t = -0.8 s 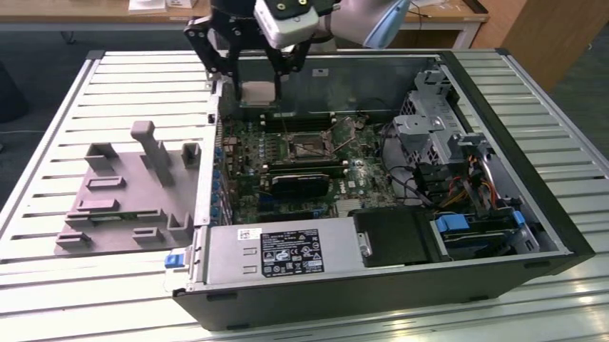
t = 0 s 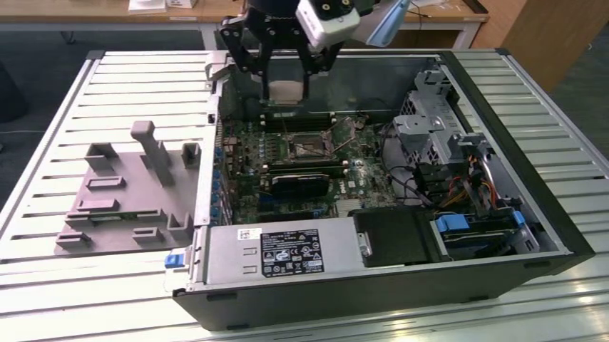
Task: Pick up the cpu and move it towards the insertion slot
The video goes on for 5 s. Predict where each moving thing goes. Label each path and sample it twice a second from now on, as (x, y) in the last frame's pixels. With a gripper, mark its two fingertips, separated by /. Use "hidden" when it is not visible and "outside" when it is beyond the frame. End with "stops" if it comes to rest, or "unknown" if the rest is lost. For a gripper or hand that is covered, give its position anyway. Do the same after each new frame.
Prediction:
square silver CPU: (285, 92) (304, 92) (320, 91) (324, 90) (326, 88) (325, 85) (325, 81) (324, 79) (322, 77) stops
gripper: (316, 102)/(283, 102) (333, 102)/(300, 102) (349, 101)/(317, 101) (354, 101)/(321, 101) (354, 98)/(321, 98) (352, 93)/(320, 93) (351, 89)/(320, 89) (349, 86)/(319, 85) (347, 82)/(317, 82) stops

